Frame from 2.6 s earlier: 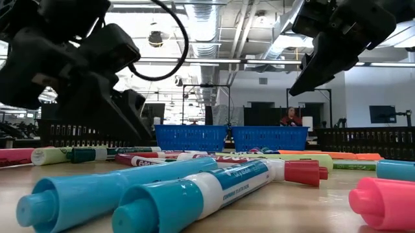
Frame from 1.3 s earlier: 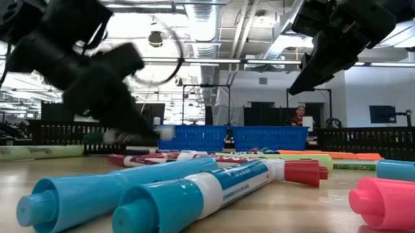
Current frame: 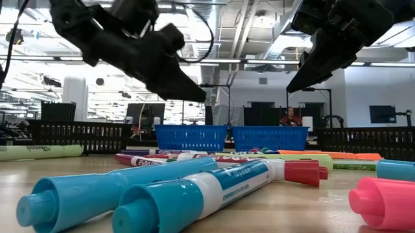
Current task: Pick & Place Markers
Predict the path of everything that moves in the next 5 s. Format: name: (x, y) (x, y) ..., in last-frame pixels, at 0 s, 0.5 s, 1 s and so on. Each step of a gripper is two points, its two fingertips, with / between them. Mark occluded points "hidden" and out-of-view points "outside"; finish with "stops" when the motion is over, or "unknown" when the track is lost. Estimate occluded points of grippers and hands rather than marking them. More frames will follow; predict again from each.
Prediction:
thin maroon marker: (144, 162) (144, 162) (143, 162) (138, 162) (131, 163) (125, 164) (128, 156) (175, 76) (186, 61) (187, 61) (188, 65)
thin red marker: (176, 157) (176, 157) (176, 157) (179, 157) (178, 157) (172, 156) (167, 156) (158, 154) (155, 154) stops
thick red dry erase marker: (253, 167) (253, 167) (253, 167) (265, 165) (272, 166) (269, 169) stops
light blue highlighter: (117, 190) (117, 190) (117, 190) (117, 190) (111, 192) (101, 194) (93, 195) stops
teal dry erase marker: (196, 195) (196, 195) (196, 195) (195, 195) (191, 196) (183, 198) stops
robot's left gripper: (204, 99)/(203, 95) (175, 84)/(164, 77) (158, 153)/(140, 155) (148, 173)/(140, 176) (141, 176)/(137, 177) (133, 181)/(119, 184) (150, 153)/(147, 154) (192, 56)/(192, 55) (195, 59)/(194, 59) stops
robot's right gripper: (292, 86)/(288, 91) (292, 86)/(288, 91) (291, 85)/(287, 90) (291, 85)/(287, 90) (291, 85)/(287, 90) (291, 85)/(287, 90) (277, 65)/(272, 70) (238, 72)/(235, 75) (215, 62)/(214, 66) (212, 51)/(211, 55) (211, 53)/(211, 54)

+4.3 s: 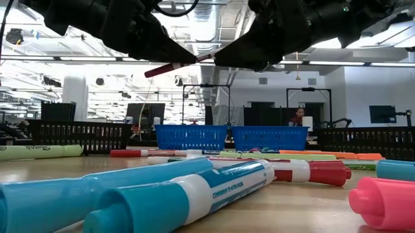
thin maroon marker: (187, 61) (187, 61) (189, 70) (230, 83) (270, 97) (299, 110) (281, 124) hidden hidden hidden hidden
dark blue dry erase marker: (214, 155) (214, 155) (214, 155) (214, 155) (214, 155) (214, 155) (214, 155) (214, 155) (215, 154) (212, 144) (206, 128)
robot's left gripper: (195, 59)/(194, 59) (195, 59)/(194, 59) (195, 59)/(194, 58) (195, 60)/(194, 59) (195, 60)/(194, 59) (195, 60)/(194, 59) (190, 69)/(189, 68) (185, 77)/(184, 76) (180, 83)/(180, 82) (174, 92)/(174, 91) (177, 87)/(178, 86)
robot's right gripper: (215, 58)/(214, 62) (212, 51)/(211, 54) (213, 60)/(213, 61) (251, 61)/(252, 62) (322, 79)/(322, 79) (305, 96)/(306, 96) (280, 117)/(282, 115) (257, 107)/(254, 109) (250, 165)/(246, 164) (240, 148)/(239, 147) (212, 109)/(213, 108)

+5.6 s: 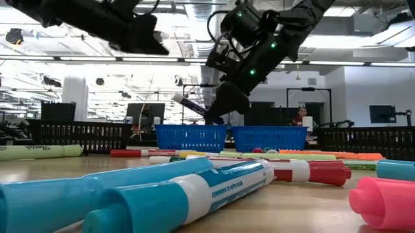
thin red marker: (154, 153) (154, 153) (154, 153) (154, 153) (154, 148) (159, 138) (167, 124) (165, 126) (167, 127) (189, 98) hidden
robot's left gripper: (166, 52)/(169, 52) (178, 56)/(177, 52) (156, 140)/(154, 138) (153, 143)/(153, 143) (141, 156)/(141, 157) (160, 126)/(160, 125) (164, 112)/(164, 111) (167, 108)/(166, 108) (167, 107)/(167, 107) (168, 108)/(168, 106) (168, 111)/(168, 110)
robot's right gripper: (205, 118)/(205, 117) (207, 123)/(208, 120) (200, 119)/(202, 115) (199, 118)/(201, 114) (196, 113)/(197, 110) (188, 111)/(186, 110) (179, 120)/(178, 118) (174, 117)/(174, 118) (156, 138)/(157, 138) (185, 109)/(185, 109) (262, 130)/(263, 128)

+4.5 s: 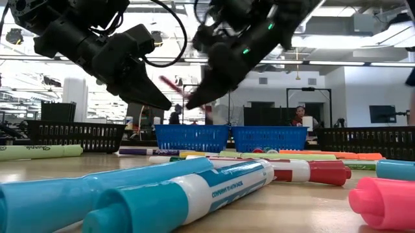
thin purple marker: (159, 152) (159, 152) (159, 152) (159, 152) (159, 152) (159, 152) (159, 152) (159, 152) (163, 146) (169, 120) (172, 114)
black plastic basket: (77, 137) (77, 137) (77, 137) (74, 136) (65, 134) (64, 137) (64, 137) (57, 136) stops
robot's left gripper: (168, 108)/(168, 106) (168, 111)/(168, 110) (158, 124)/(158, 123) (155, 132)/(156, 131) (142, 143)/(142, 142) (162, 126)/(161, 125) (145, 138)/(144, 138) (144, 158)/(143, 160) (148, 154)/(148, 154) (161, 116)/(161, 116) (162, 116)/(162, 115)
robot's right gripper: (185, 109)/(185, 109) (262, 130)/(263, 128) (259, 137)/(261, 135) (247, 132)/(250, 129) (247, 131)/(249, 129) (241, 129)/(244, 127) (234, 121)/(236, 120) (233, 121)/(235, 119) (228, 118)/(230, 116) (193, 99)/(191, 99) (182, 106)/(182, 104)

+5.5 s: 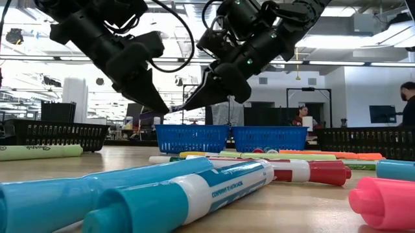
thin purple marker: (175, 109) (191, 118) (236, 121) (283, 116) hidden hidden hidden hidden hidden hidden hidden
yellow Sharpie highlighter: (33, 152) (33, 152) (33, 152) (33, 152) (33, 152) (33, 152) (33, 152) (73, 138) (122, 120) (186, 76) (212, 39)
robot's left gripper: (166, 113)/(166, 112) (168, 111)/(169, 111) (168, 112)/(169, 111) (168, 111)/(169, 111) (163, 115)/(164, 113) (81, 146)/(81, 144) (59, 142)/(58, 141) (56, 158)/(55, 159) (143, 117)/(143, 116) (201, 73)/(201, 71) (223, 25)/(223, 23)
robot's right gripper: (184, 108)/(184, 107) (194, 117)/(194, 116) (229, 103)/(229, 102) (293, 119)/(293, 117) (286, 124)/(287, 121) (284, 123)/(285, 121) (284, 124)/(284, 121) (284, 124)/(285, 121) (265, 94)/(265, 93) (286, 68)/(283, 68) (268, 56)/(266, 61)

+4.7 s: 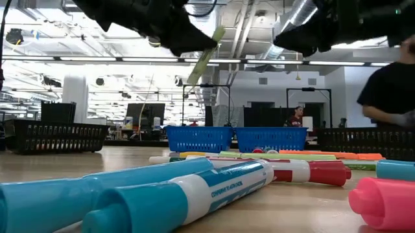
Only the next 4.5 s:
yellow Sharpie highlighter: (206, 57) (216, 27) (216, 24) (218, 24) (251, 15) (317, 54) (356, 96) (370, 113) (367, 113) (366, 113)
robot's left gripper: (216, 46)/(216, 43) (225, 9)/(224, 6) (225, 6)/(224, 3) (224, 10)/(224, 7) (223, 22)/(223, 17) (222, 26)/(222, 22) stops
robot's right gripper: (275, 41)/(272, 44) (254, 48)/(253, 55) (209, 31)/(210, 40) (195, 37)/(195, 39) (222, 36)/(223, 37) (310, 77)/(312, 78) (356, 123)/(358, 123) (371, 137)/(373, 137) (369, 137)/(370, 137) (354, 133)/(354, 133)

